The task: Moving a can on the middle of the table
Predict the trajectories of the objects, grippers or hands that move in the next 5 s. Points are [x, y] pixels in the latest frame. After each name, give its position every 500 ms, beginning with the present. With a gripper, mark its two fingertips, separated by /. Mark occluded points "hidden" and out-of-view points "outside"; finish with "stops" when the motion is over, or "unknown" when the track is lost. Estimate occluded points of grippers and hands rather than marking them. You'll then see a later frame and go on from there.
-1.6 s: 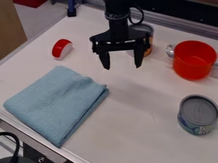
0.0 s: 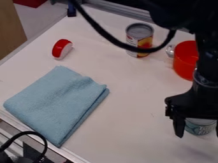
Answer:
short blue tuna can: [198, 115] [198, 115] [197, 113] [184, 106] [166, 96] [148, 87] [131, 77] [115, 67] [104, 60] [102, 55] [102, 54]
black robot gripper: [180, 137]/[217, 138] [190, 145]/[217, 138] [197, 143]/[217, 129] [186, 132]/[208, 117] [167, 119]/[191, 106] [147, 106]/[174, 96] [129, 94]/[156, 85] [112, 83]/[138, 74] [99, 74]/[124, 65] [93, 68]/[117, 59] [105, 75]/[133, 67]

